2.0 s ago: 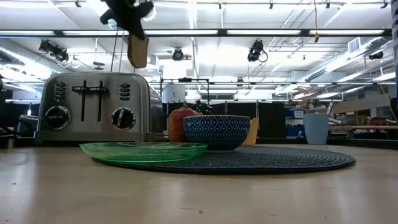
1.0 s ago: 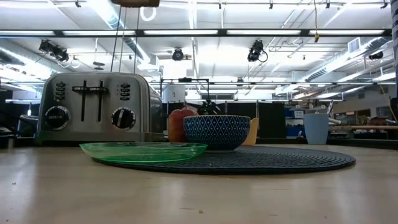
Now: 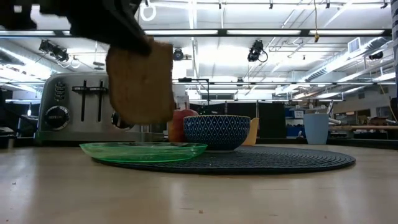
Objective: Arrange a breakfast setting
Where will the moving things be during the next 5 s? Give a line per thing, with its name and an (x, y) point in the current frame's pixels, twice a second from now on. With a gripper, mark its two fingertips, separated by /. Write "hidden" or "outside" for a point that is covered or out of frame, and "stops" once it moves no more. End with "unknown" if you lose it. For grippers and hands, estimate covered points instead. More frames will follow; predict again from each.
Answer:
slice of toast: (141, 81) (141, 123) (139, 127) (137, 134) (137, 149) stops
robot's left gripper: (152, 51)/(151, 51) (150, 110)/(148, 111) (150, 111)/(139, 119) (151, 113)/(137, 123) (152, 129)/(139, 139) (138, 47)/(125, 47) (114, 15)/(105, 8) (114, 20)/(106, 15) (127, 30)/(123, 26) (138, 35)/(136, 32) (138, 35)/(136, 32)
robot's right gripper: outside outside outside outside outside outside/(269, 3) (281, 36)/(309, 40) (324, 73)/(355, 73) (314, 94)/(340, 97) (325, 102)/(341, 104) (328, 97)/(345, 99)

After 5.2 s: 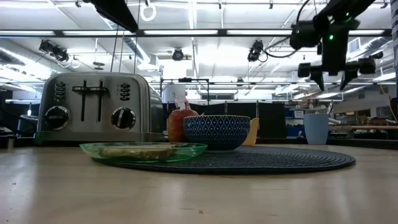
robot's left gripper: (139, 33)/(138, 30) (168, 6)/(168, 2) (171, 14)/(173, 11) (181, 15)/(183, 14) (179, 25)/(181, 24) (181, 24)/(183, 23) (183, 21)/(185, 20) (184, 21)/(187, 17) (185, 17)/(188, 10) (186, 15)/(189, 9) (181, 6)/outside
robot's right gripper: (323, 90)/(340, 90) (318, 82)/(334, 79) (330, 92)/(345, 91) (326, 104)/(339, 104) (325, 102)/(336, 102) (328, 92)/(343, 89) (304, 41)/(316, 46) outside outside outside outside

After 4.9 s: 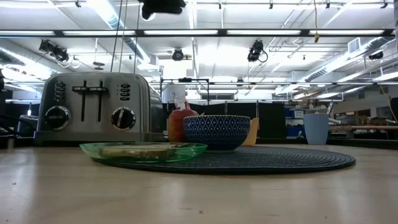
cereal box: (397, 56) (379, 39) (344, 38) (323, 59) (313, 78) (294, 86) (281, 88) (278, 89) stops
robot's left gripper: (184, 13)/(187, 7) outside outside outside outside outside outside outside outside outside outside
robot's right gripper: outside outside outside (311, 22)/(311, 22) (296, 50)/(296, 50) (277, 64)/(277, 64) (268, 62)/(270, 63) (267, 60)/(274, 62) (274, 38)/(280, 41) (300, 46)/(309, 47) (320, 80)/(330, 80)

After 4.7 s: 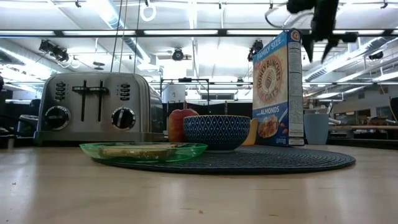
robot's left gripper: outside outside outside outside outside (144, 1)/outside outside outside outside outside outside
robot's right gripper: (311, 63)/(321, 64) (328, 89)/(339, 88) (325, 103)/(335, 104) (323, 105)/(334, 109) (319, 107)/(330, 112) (322, 110)/(329, 112) (322, 107)/(327, 108) (323, 104)/(323, 104) (317, 104)/(324, 105) (315, 104)/(330, 108) (314, 104)/(329, 109)

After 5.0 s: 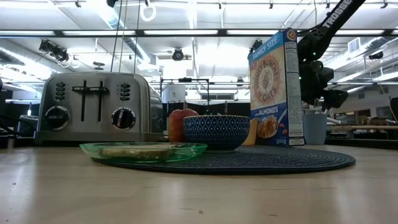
lilac plastic knife: (320, 119) (320, 119) (318, 119) (318, 119) (318, 119) (318, 119) (318, 119) (318, 119) (317, 119) (315, 114) (310, 88)
robot's left gripper: outside (144, 6)/(147, 1) (141, 5)/(143, 2) (129, 8)/(131, 6) (129, 10)/(131, 8) (129, 9)/(131, 7) (129, 9)/(131, 6) (129, 9)/(131, 7) (129, 9)/(131, 7) (129, 9)/(131, 7) (132, 4)/(133, 1)
robot's right gripper: (314, 104)/(329, 109) (322, 103)/(337, 107) (318, 103)/(328, 110) (316, 103)/(326, 106) (326, 106)/(336, 108) (327, 110)/(336, 112) (328, 113)/(338, 114) (331, 113)/(337, 114) (328, 112)/(334, 113) (330, 98)/(336, 100) (328, 68)/(335, 71)

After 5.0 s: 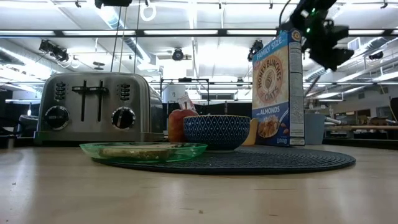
lilac plastic knife: (310, 88) (307, 46) hidden hidden hidden (297, 11) (328, 39) (325, 83) (293, 136) (303, 142) (300, 147)
robot's left gripper: (132, 4)/(133, 1) outside outside outside outside outside outside (130, 2)/outside (130, 2)/outside (129, 3)/outside outside
robot's right gripper: (328, 68)/(335, 71) (329, 31)/(334, 36) (289, 4)/(292, 11) outside outside (231, 14)/(244, 26) (272, 59)/(289, 66) (311, 100)/(329, 104) (270, 134)/(285, 137) (274, 142)/(289, 146) (266, 149)/(281, 154)

